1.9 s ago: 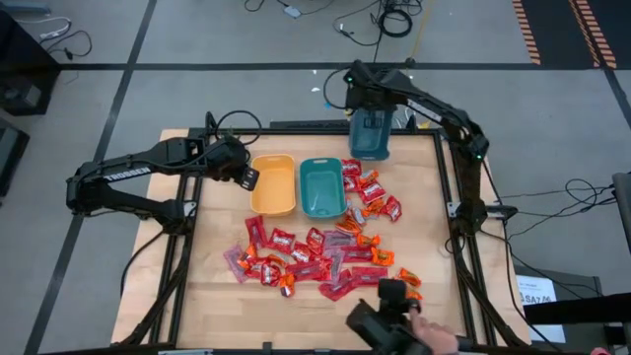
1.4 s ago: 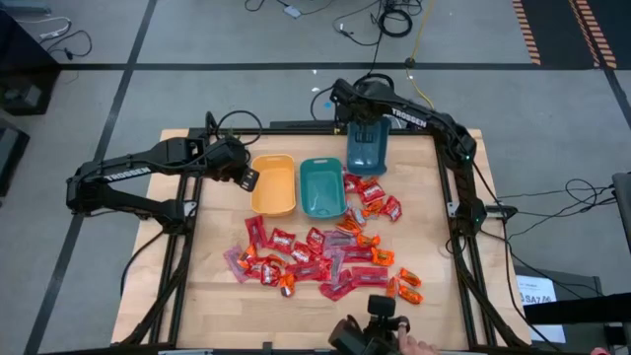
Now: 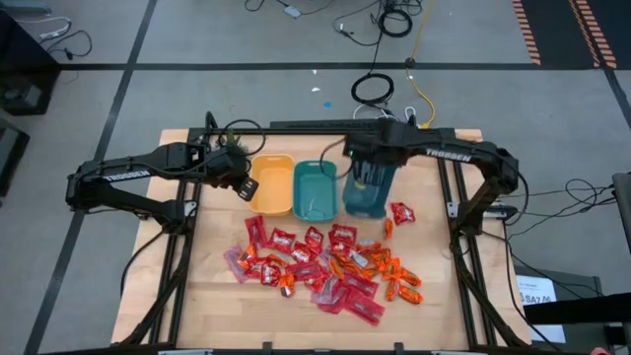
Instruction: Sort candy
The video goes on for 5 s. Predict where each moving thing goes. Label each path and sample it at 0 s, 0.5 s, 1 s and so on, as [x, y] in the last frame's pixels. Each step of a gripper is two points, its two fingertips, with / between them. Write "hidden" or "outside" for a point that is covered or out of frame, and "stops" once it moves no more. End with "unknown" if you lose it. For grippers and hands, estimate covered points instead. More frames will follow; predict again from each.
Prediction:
dark blue bin: [370, 186] [384, 195] [394, 199] [384, 186] [376, 186] stops
red Skittles packet: [402, 213] [402, 233] [402, 248] stops
robot's left gripper: [243, 175]/[249, 179] [244, 177]/[250, 182] [244, 177]/[250, 182] [244, 177]/[250, 181] [252, 175]/[257, 180] [257, 172]/[263, 177] [257, 174]/[263, 177] [262, 172]/[268, 177] stops
robot's right gripper: [379, 148]/[379, 148] [413, 142]/[413, 142] [397, 166]/[397, 166] [378, 157]/[378, 157] [371, 163]/[371, 163] [369, 160]/[369, 155] [371, 147]/[372, 141] [338, 141]/[339, 135] [318, 158]/[318, 152] [320, 164]/[320, 158] [326, 161]/[326, 161]

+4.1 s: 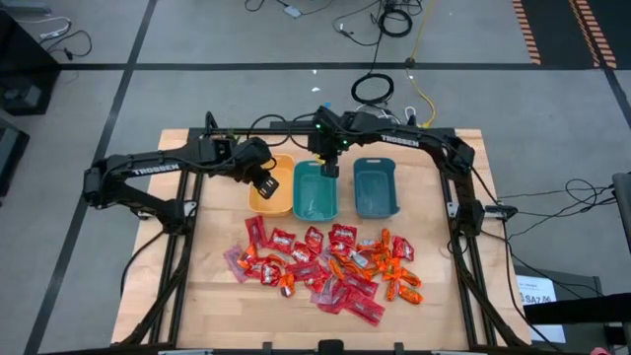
robot's right gripper: [318, 161]/[318, 155] [321, 165]/[321, 159] [328, 161]/[328, 160] [329, 157]/[329, 157] [330, 156]/[330, 155] [331, 155]/[331, 152] [354, 150]/[354, 147] [370, 150]/[370, 148] [379, 154]/[379, 151] [374, 156]/[375, 151] [372, 158]/[373, 150]

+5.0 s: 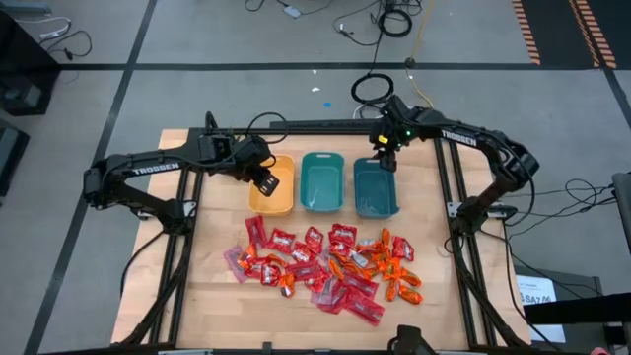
robot's left gripper: [265, 172]/[270, 177] [265, 172]/[270, 177] [265, 172]/[270, 177] [265, 173]/[270, 178] [265, 174]/[271, 179] [264, 174]/[270, 179] [267, 173]/[273, 177] [267, 172]/[272, 177] [265, 172]/[274, 180] [265, 171]/[275, 181] [242, 184]/[254, 193]
robot's right gripper: [372, 158]/[373, 150] [371, 162]/[372, 157] [371, 157]/[371, 157] [371, 157]/[371, 157] [371, 159]/[372, 156] [384, 151]/[385, 147] [416, 153]/[418, 150] [427, 163]/[429, 162] [422, 150]/[426, 147] stops

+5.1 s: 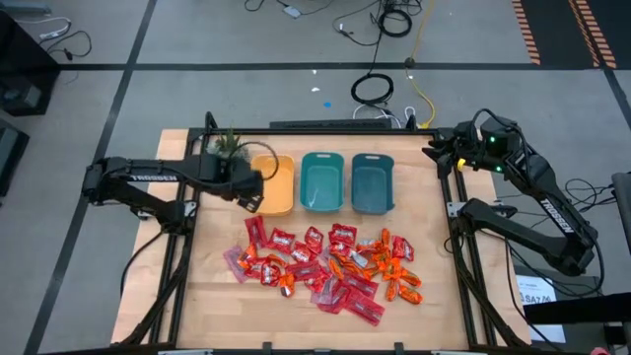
pale pink candy packet: [237, 263] [237, 263] [237, 263] [237, 263] [239, 261] [233, 246] [236, 202] [257, 168] [268, 184] stops
robot's left gripper: [233, 188]/[246, 196] [225, 223]/[240, 226] [222, 248]/[237, 247] [224, 255]/[238, 254] [233, 258]/[233, 258] [223, 231]/[223, 231] [225, 181]/[225, 181] [257, 148]/[257, 148] [264, 148]/[270, 151] [245, 159]/[252, 162] [229, 173]/[236, 175]

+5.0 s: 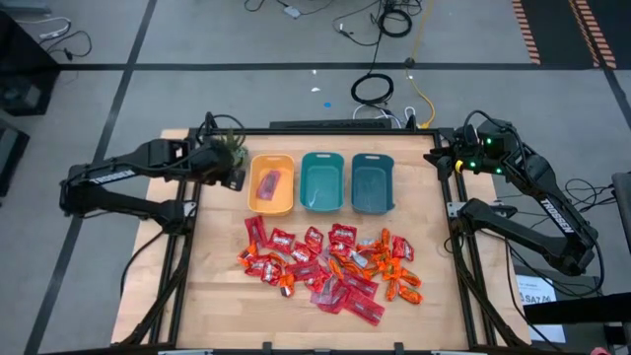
long red candy packet: [256, 233] [256, 233] [256, 233] [256, 233] [256, 233] [256, 233] [256, 234] [253, 225] [249, 208] [245, 191] [249, 184]
orange wrapped candy: [247, 256] [247, 256] [247, 256] [247, 256] [247, 256] [247, 257] [247, 259] [244, 262] [239, 267] [233, 272] [231, 274]
robot's left gripper: [229, 173]/[236, 175] [228, 176]/[236, 179] [220, 175]/[234, 180] [228, 197]/[242, 202] [244, 224]/[258, 224] [241, 230]/[256, 230] [244, 235]/[255, 236] [238, 242]/[239, 242] [226, 234]/[226, 234] [228, 199]/[228, 199] [256, 162]/[256, 162]

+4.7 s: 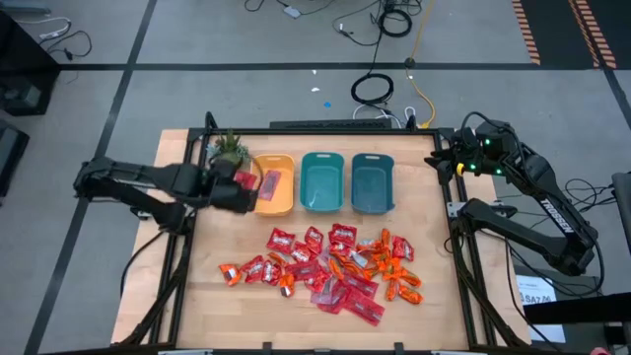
long red candy packet: [244, 184] [253, 184] [262, 184] [269, 183] stops
robot's left gripper: [239, 187]/[239, 187] [255, 153]/[257, 154] [253, 152]/[262, 157] [255, 166]/[264, 171] [260, 182]/[268, 189] [263, 190]/[268, 200] [256, 203]/[259, 213] [250, 209]/[252, 220] [250, 210]/[251, 221] [252, 213]/[252, 224] [251, 217]/[250, 228]
robot's right gripper: [423, 159]/[429, 154] [424, 161]/[430, 156] [424, 161]/[429, 156] [422, 153]/[427, 147] [420, 155]/[429, 146] [417, 161]/[424, 151] [414, 183]/[421, 177] [402, 215]/[410, 209] [406, 240]/[416, 235] [391, 266]/[402, 260] [386, 266]/[397, 263]

